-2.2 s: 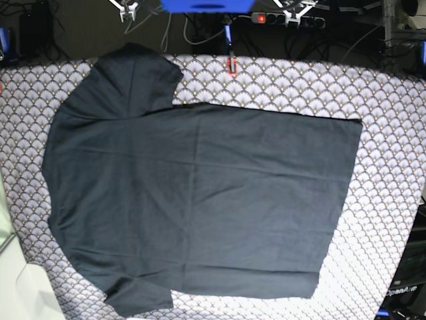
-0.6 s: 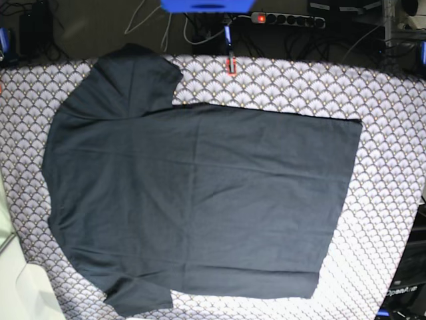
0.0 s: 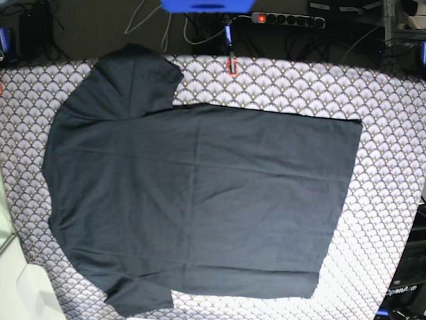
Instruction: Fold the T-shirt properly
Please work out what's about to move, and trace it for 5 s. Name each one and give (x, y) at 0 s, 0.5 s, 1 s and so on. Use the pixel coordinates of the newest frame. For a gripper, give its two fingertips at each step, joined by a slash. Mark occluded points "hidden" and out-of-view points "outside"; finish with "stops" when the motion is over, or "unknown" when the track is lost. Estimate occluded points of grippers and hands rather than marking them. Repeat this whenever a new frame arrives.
robot's left gripper: outside outside (344, 70)/(343, 70) (355, 94)/(355, 94) (366, 109)/(366, 109) (374, 110)/(373, 110) (378, 110)/(378, 110) (378, 109)/(378, 109) (378, 109)/(378, 109) (381, 123)/(380, 123) (382, 124)/(369, 129)
robot's right gripper: outside outside (133, 34)/(132, 35) (137, 51)/(124, 55) (109, 76)/(99, 80) (103, 71)/(93, 72) (102, 71)/(93, 70) (99, 65)/(91, 64) (114, 67)/(109, 67) (111, 65)/(110, 65) (109, 64)/(109, 64)

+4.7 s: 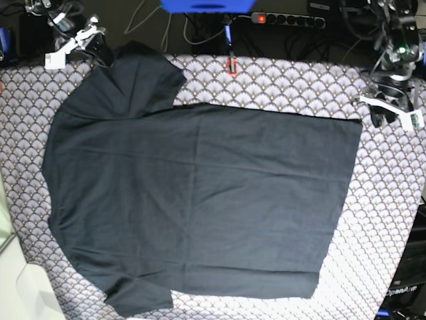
dark grey T-shirt: (186, 189) (186, 189) (186, 189) (186, 189) (186, 189) (186, 189) (186, 193) (186, 204) (186, 216) (186, 226) (186, 227)
robot's left gripper: (386, 123)/(373, 127) (378, 125)/(366, 131) (369, 128)/(357, 133) (359, 131)/(346, 136) (364, 130)/(353, 137) (356, 131)/(355, 131) (353, 132)/(352, 133) (360, 154)/(359, 155) (349, 195)/(348, 195) (346, 236)/(345, 236) (333, 236)/(332, 237)
robot's right gripper: (110, 65)/(110, 65) (110, 64)/(109, 64) (108, 64)/(107, 64) (107, 64)/(106, 64) (107, 64)/(106, 64) (107, 63)/(106, 63) (105, 84)/(105, 84) (78, 138)/(78, 138) (67, 183)/(67, 184) (78, 220)/(77, 221) (88, 225)/(87, 225)

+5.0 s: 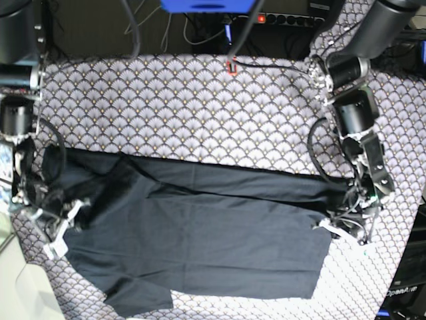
dark grey T-shirt: (186, 227) (186, 227) (186, 227) (186, 227) (186, 227) (186, 227) (186, 227) (186, 227) (186, 227) (187, 224) (191, 205)
robot's left gripper: (333, 236)/(332, 237) (343, 236)/(342, 236) (349, 235)/(336, 238) (366, 206)/(345, 209) (375, 181)/(355, 186) (375, 178)/(355, 183) (365, 192)/(347, 198) (353, 183)/(336, 189) (349, 188)/(334, 194) (342, 185)/(341, 185) (357, 163)/(356, 163)
robot's right gripper: (88, 225)/(87, 225) (90, 228)/(89, 228) (90, 224)/(79, 227) (61, 185)/(47, 188) (61, 166)/(47, 168) (63, 160)/(50, 162) (67, 161)/(58, 161) (67, 161)/(57, 162) (67, 160)/(58, 160) (61, 157)/(60, 157) (58, 131)/(57, 131)

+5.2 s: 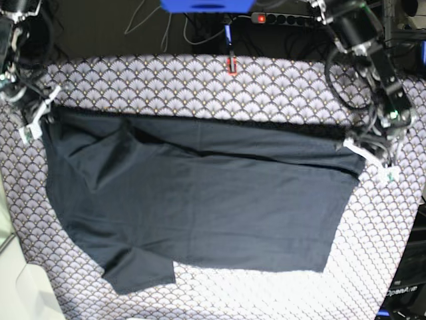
dark grey T-shirt: (192, 195) (195, 166) (196, 149) stops
robot's left gripper: (362, 155)/(361, 155) (362, 109)/(360, 109) (368, 87)/(367, 87) (371, 87)/(365, 87) (379, 87)/(361, 88) (403, 115)/(384, 116) (405, 175)/(385, 178) (397, 184)/(378, 186) (403, 175)/(383, 177) (400, 174)/(380, 177) (394, 193)/(375, 197)
robot's right gripper: (58, 117)/(57, 118) (53, 90)/(51, 91) (55, 76)/(54, 76) (58, 76)/(50, 78) (55, 71)/(40, 75) (24, 96)/(10, 100) (17, 147)/(2, 151) (68, 211)/(53, 215) (82, 209)/(67, 211) (87, 201)/(73, 203) (83, 204)/(82, 204)

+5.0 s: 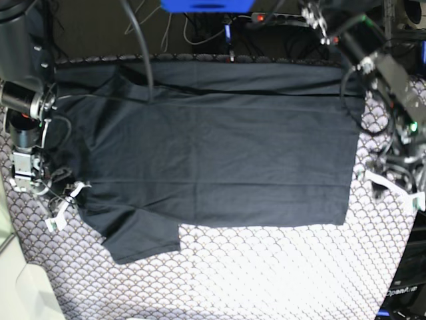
dark grey T-shirt: (196, 149) (196, 149) (196, 149) (196, 149) (196, 149) (196, 149) (196, 148) (196, 144) (196, 137) (197, 129) (197, 121)
robot's left gripper: (394, 193)/(375, 197) (366, 225)/(350, 231) (352, 219)/(336, 225) (346, 214)/(330, 221) (348, 212)/(339, 217) (342, 212)/(341, 212) (343, 224)/(342, 225) (351, 211)/(350, 211) (353, 197)/(352, 197) (375, 183)/(374, 183) (374, 171)/(373, 172)
robot's right gripper: (83, 204)/(82, 204) (84, 202)/(82, 202) (83, 202)/(82, 202) (83, 202)/(82, 202) (83, 202)/(82, 202) (82, 201)/(81, 201) (80, 200)/(79, 200) (68, 185)/(67, 185) (76, 175)/(75, 176) (76, 157)/(75, 158) (71, 128)/(69, 129)

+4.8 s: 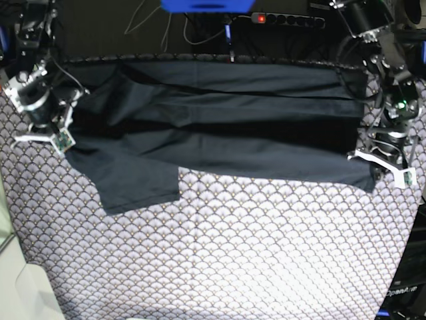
dark grey T-shirt: (198, 123) (197, 117) (195, 112) (194, 110) stops
robot's left gripper: (375, 179)/(374, 179) (375, 170)/(374, 170) (369, 162)/(368, 162) (365, 150)/(364, 150) (366, 141)/(360, 141) (369, 137)/(359, 137) (375, 137)/(361, 135) (388, 131)/(375, 131) (389, 129)/(375, 129) (387, 123)/(373, 123) (382, 122)/(368, 123)
robot's right gripper: (69, 144)/(67, 145) (67, 124)/(65, 125) (59, 121)/(57, 122) (61, 112)/(60, 113) (51, 111)/(45, 114) (54, 101)/(42, 108) (53, 102)/(31, 114) (28, 144)/(6, 156) (67, 185)/(46, 202) (58, 161)/(38, 175) (56, 108)/(36, 123)

